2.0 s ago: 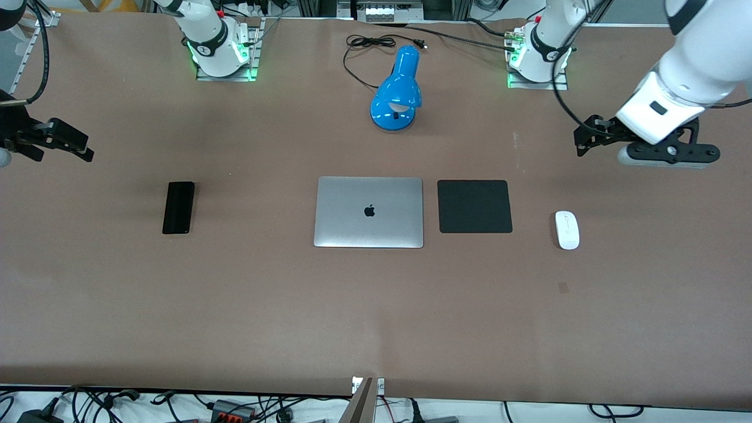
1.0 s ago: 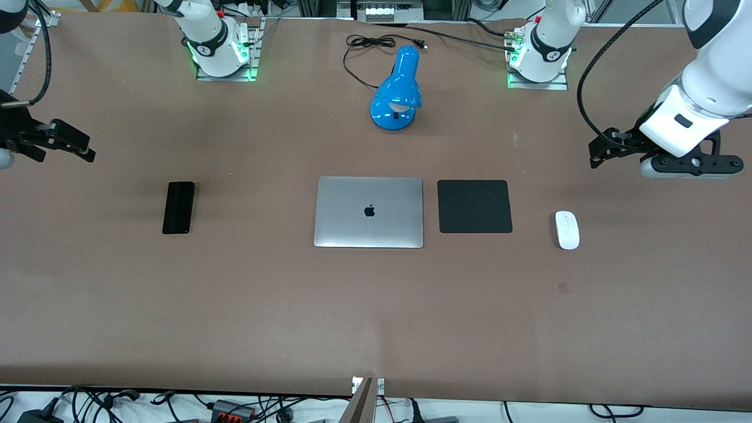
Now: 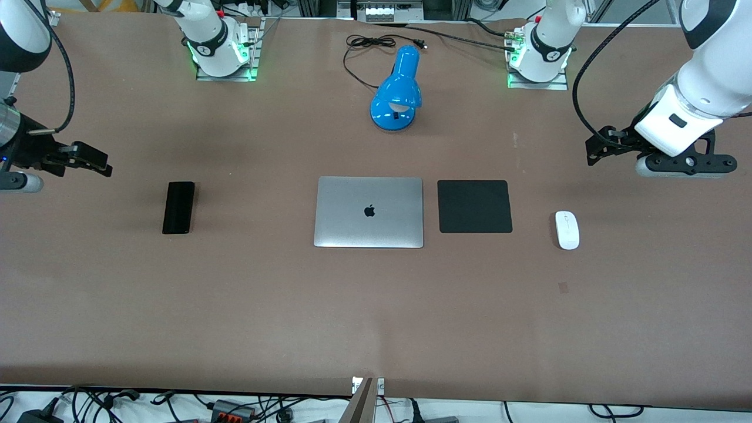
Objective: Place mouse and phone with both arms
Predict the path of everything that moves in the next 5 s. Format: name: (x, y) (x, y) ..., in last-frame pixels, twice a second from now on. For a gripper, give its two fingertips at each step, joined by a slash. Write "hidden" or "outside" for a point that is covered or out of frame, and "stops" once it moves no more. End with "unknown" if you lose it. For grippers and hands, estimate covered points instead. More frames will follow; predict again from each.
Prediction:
robot's left gripper: (590, 162)/(636, 162) (590, 162)/(636, 162) (590, 162)/(636, 163) (590, 162)/(636, 163) (591, 164)/(636, 164) (595, 164)/(640, 163) (581, 178)/(621, 177) (569, 216)/(604, 214) (559, 230)/(591, 229) (554, 233)/(585, 233) (549, 234)/(577, 233)
robot's right gripper: (66, 173)/(109, 173) (73, 177)/(115, 177) (73, 177)/(115, 177) (86, 187)/(128, 187) (107, 198)/(145, 197) (136, 212)/(170, 211) (148, 211)/(180, 211) (155, 208)/(185, 209) (162, 208)/(191, 209) (165, 205)/(194, 206) (168, 204)/(191, 205)

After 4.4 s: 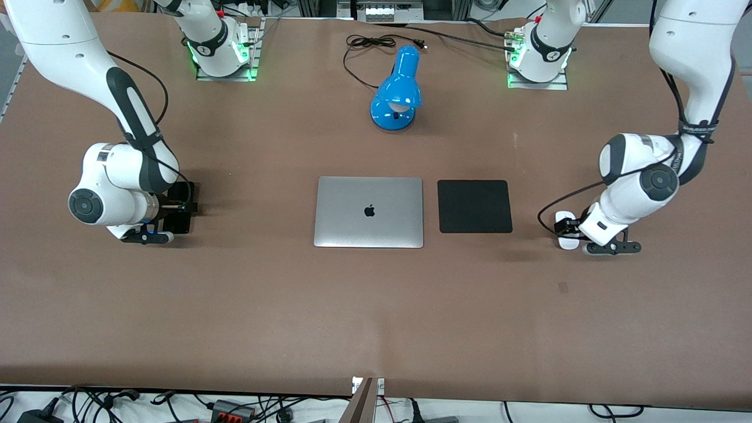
black smartphone: (179, 207) (178, 209) (177, 210) (198, 213) (255, 216) (276, 216) (294, 214) stops
white computer mouse: (568, 229) (569, 229) (570, 229) (574, 227) (553, 217) (512, 208) (480, 203) (476, 207) stops
robot's left gripper: (559, 234)/(590, 233) (549, 233)/(579, 232) (553, 234)/(572, 234) (566, 234)/(586, 234) (541, 221)/(562, 222) (491, 208)/(512, 207) (469, 208)/(489, 207) (467, 212)/(486, 211) (463, 214)/(492, 212) (482, 217)/(514, 213) (498, 211)/(537, 209)
robot's right gripper: (164, 206)/(193, 207) (168, 205)/(192, 206) (168, 203)/(191, 204) (181, 215)/(207, 212) (240, 214)/(265, 213) (271, 216)/(295, 215) (282, 213)/(305, 211) (279, 214)/(305, 211) (260, 220)/(293, 218) (199, 224)/(238, 225) (128, 219)/(167, 226)

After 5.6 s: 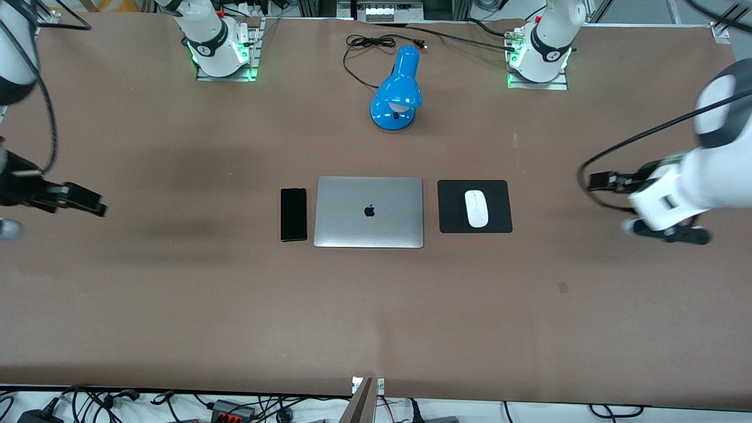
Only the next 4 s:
robot's left gripper: (591, 186)/(633, 192) (622, 169)/(669, 174) (617, 155)/(663, 160) stops
robot's right gripper: (60, 208)/(104, 212) (34, 190)/(82, 192) (53, 164)/(99, 165) (54, 151)/(100, 152) (52, 150)/(98, 151) (52, 150)/(98, 151) (52, 142)/(96, 144) (48, 140)/(94, 142) (45, 145)/(91, 147)

